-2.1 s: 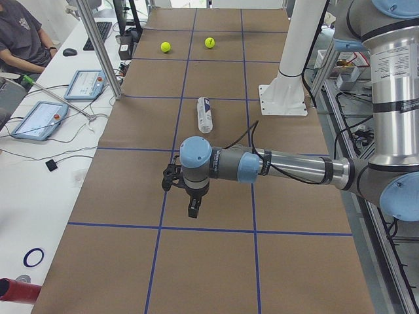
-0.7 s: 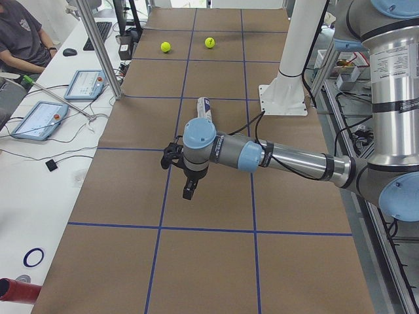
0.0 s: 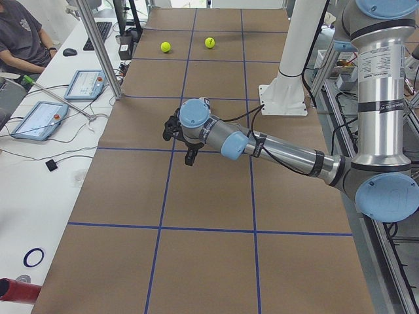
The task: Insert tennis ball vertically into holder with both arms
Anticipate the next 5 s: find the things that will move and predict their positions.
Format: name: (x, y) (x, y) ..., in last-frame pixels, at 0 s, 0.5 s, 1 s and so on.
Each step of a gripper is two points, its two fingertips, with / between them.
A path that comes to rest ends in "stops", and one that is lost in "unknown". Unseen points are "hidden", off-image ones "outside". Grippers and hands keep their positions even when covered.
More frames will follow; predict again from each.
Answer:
robot's left gripper: (192, 161)/(199, 142) (189, 147)/(198, 129) (184, 128)/(193, 111) (185, 119)/(194, 101) (189, 99)/(200, 84) (190, 92)/(205, 84) (190, 92)/(205, 88) (192, 96)/(207, 93) (196, 97)/(211, 95) (197, 99)/(211, 98) (197, 101)/(211, 101)

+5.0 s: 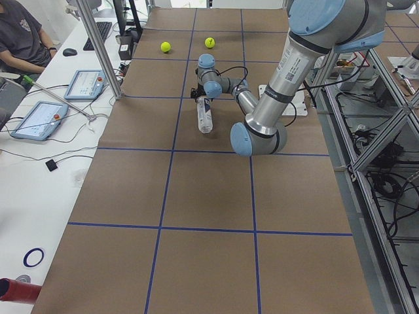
clear tennis ball can: (205, 115) (205, 115) (205, 112) (204, 104) (203, 96) (201, 85) (198, 74) (197, 68) (201, 72) (204, 75) (208, 77)
robot's left gripper: (197, 101)/(211, 101) (196, 103)/(211, 103) (196, 104)/(210, 104) (197, 103)/(209, 102) (196, 86)/(208, 86) (193, 63)/(205, 62) (187, 55)/(199, 51) (185, 49)/(197, 43) (189, 55)/(201, 50) (194, 58)/(206, 52) (202, 61)/(214, 58)

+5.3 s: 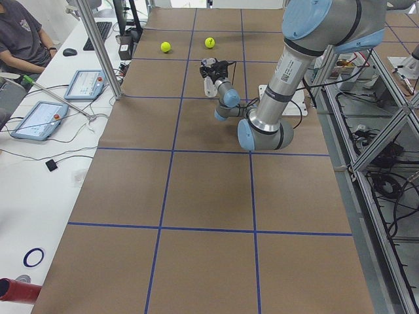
clear tennis ball can: (209, 78) (212, 80) (214, 82) stops
robot's left gripper: (203, 62)/(215, 59) (205, 63)/(217, 60) (206, 64)/(219, 61) (206, 64)/(220, 60) (206, 66)/(221, 62) (207, 67)/(222, 62) (207, 69)/(222, 65) stops
robot's right gripper: (212, 6)/(210, 3) (212, 6)/(210, 3) (212, 6)/(210, 3) (211, 6)/(209, 3) (211, 6)/(209, 3) (211, 6)/(209, 3) (211, 5)/(209, 3) (210, 5)/(207, 3) (210, 6)/(207, 4) (211, 15)/(207, 12) (213, 30)/(210, 27)

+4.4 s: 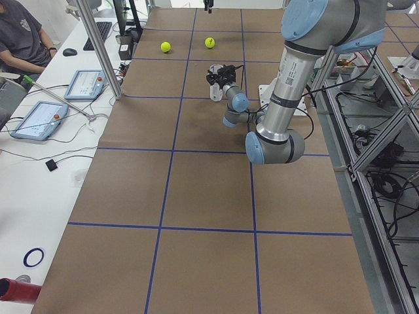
robot's right gripper: (211, 13)/(207, 11) (212, 28)/(209, 25) (215, 39)/(211, 34) (214, 44)/(211, 38) (213, 45)/(210, 41) (212, 44)/(210, 40) (211, 45)/(208, 41) (208, 44)/(206, 40) (204, 43)/(203, 40) (205, 45)/(204, 42) (204, 47)/(204, 44)

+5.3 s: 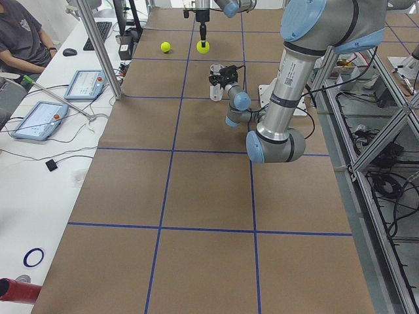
yellow tennis ball: (203, 47) (207, 52) (211, 57) (214, 60) (216, 61) (217, 62) (216, 71) (215, 83) (215, 94) stops
robot's right gripper: (205, 48)/(205, 45) (208, 54)/(208, 51) (214, 58)/(213, 55) (216, 60)/(216, 57) (218, 62)/(218, 59) (219, 63)/(218, 59) (219, 62)/(218, 57) (209, 55)/(210, 49) (188, 40)/(189, 33) (170, 43)/(172, 36) (166, 45)/(168, 36)

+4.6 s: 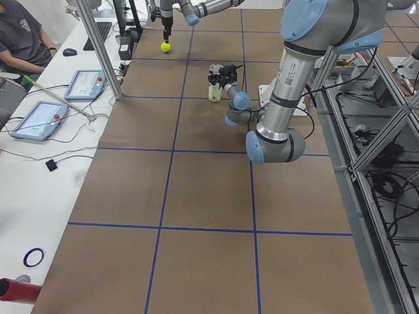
yellow tennis ball: (166, 47) (166, 47) (166, 47) (166, 47) (168, 43) (175, 42) (192, 45) (203, 51) (213, 56) (217, 61) (217, 66)
robot's right gripper: (169, 43)/(171, 36) (165, 45)/(168, 37) (165, 50)/(168, 42) (167, 51)/(170, 43) (165, 48)/(167, 42) (175, 45)/(178, 40) (195, 49)/(198, 44) (212, 54)/(215, 51) (218, 59)/(220, 55) (217, 62)/(220, 58) (216, 64)/(219, 60)

